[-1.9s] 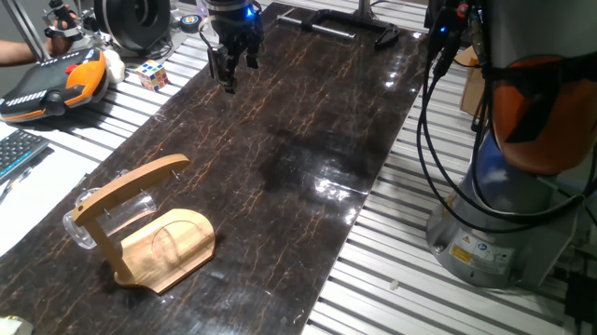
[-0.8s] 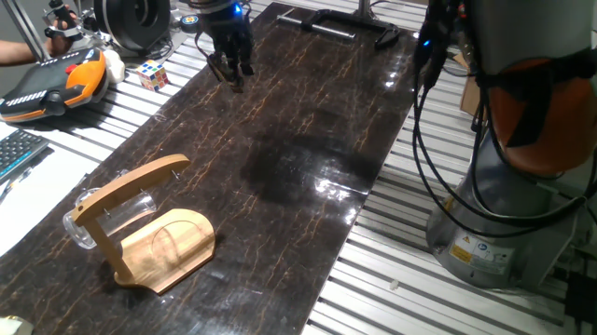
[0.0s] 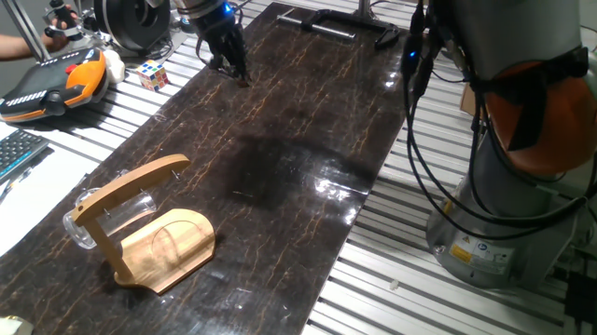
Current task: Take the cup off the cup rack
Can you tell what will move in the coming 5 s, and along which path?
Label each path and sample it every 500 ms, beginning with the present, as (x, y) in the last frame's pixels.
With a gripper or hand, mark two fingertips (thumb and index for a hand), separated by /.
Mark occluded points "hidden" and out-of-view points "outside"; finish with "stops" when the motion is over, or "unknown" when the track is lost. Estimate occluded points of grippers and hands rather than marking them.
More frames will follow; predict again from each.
human hand: (63, 24)/(75, 15) (66, 9)/(75, 5) (67, 2)/(75, 0) (59, 6)/(68, 1) (55, 11)/(62, 3) (50, 14)/(55, 4) (45, 15)/(50, 6) (41, 17)/(47, 7) (38, 19)/(44, 10) stops
gripper: (245, 84)/(245, 84) (245, 85)/(245, 85) (244, 85)/(244, 85) (227, 91)/(232, 90) (192, 111)/(212, 106) (175, 130)/(197, 126) (159, 135)/(182, 135) (147, 140)/(170, 142) (138, 144)/(161, 148) (132, 147)/(154, 154) (129, 152)/(151, 156)

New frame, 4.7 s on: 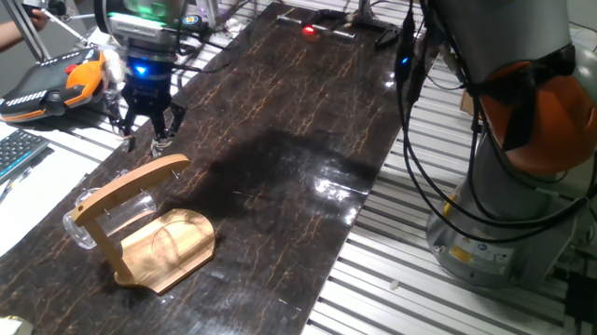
gripper: (130, 149)/(152, 154) (127, 155)/(150, 160) (126, 166)/(149, 171) (127, 166)/(149, 171) (126, 167)/(151, 169) (124, 168)/(150, 170) (108, 176)/(135, 179) (106, 181)/(129, 183) (113, 183)/(122, 184) (114, 184)/(120, 185) (112, 183)/(117, 184)

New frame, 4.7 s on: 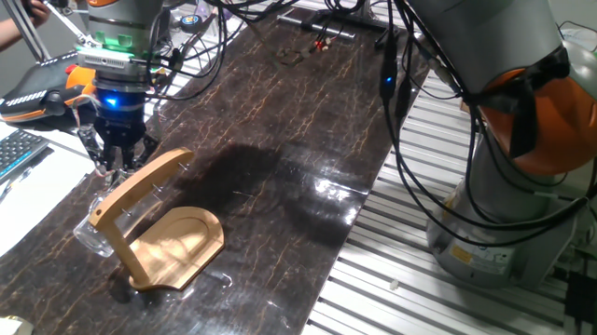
clear glass cup: (115, 215) (116, 212) (116, 212) (116, 211) (116, 211) (117, 210) (118, 208) (118, 205) (119, 200) (126, 174) (149, 155)
wooden cup rack: (160, 226) (160, 226) (160, 226) (160, 226) (160, 227) (162, 229) (165, 232) stops
gripper: (113, 184)/(119, 185) (111, 181)/(115, 182) (111, 181)/(115, 182) (110, 181)/(114, 181) (110, 180)/(113, 181) (109, 180)/(113, 180) (109, 178)/(112, 178) (107, 175)/(110, 175) (107, 169)/(109, 169) (108, 150)/(110, 150) (125, 132)/(127, 132)

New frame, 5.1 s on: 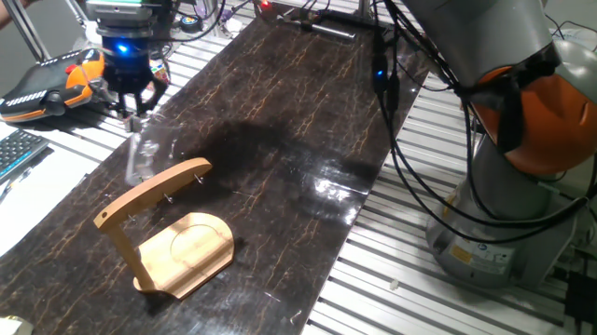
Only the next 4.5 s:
clear glass cup: (154, 152) (182, 139) (184, 141) (184, 143) (182, 148) (177, 153) (173, 154) (169, 156) stops
human hand: outside outside outside (52, 3)/(61, 0) (53, 5)/(61, 1) (51, 6)/(59, 1) outside outside outside (2, 153)/(7, 144)
gripper: (131, 130)/(133, 130) (159, 123)/(161, 123) (161, 130)/(163, 129) (160, 136)/(162, 135) (158, 139)/(160, 138) (153, 142)/(156, 140) (140, 138)/(144, 136) (133, 133)/(135, 133) (131, 127)/(131, 127) (128, 126)/(128, 126)

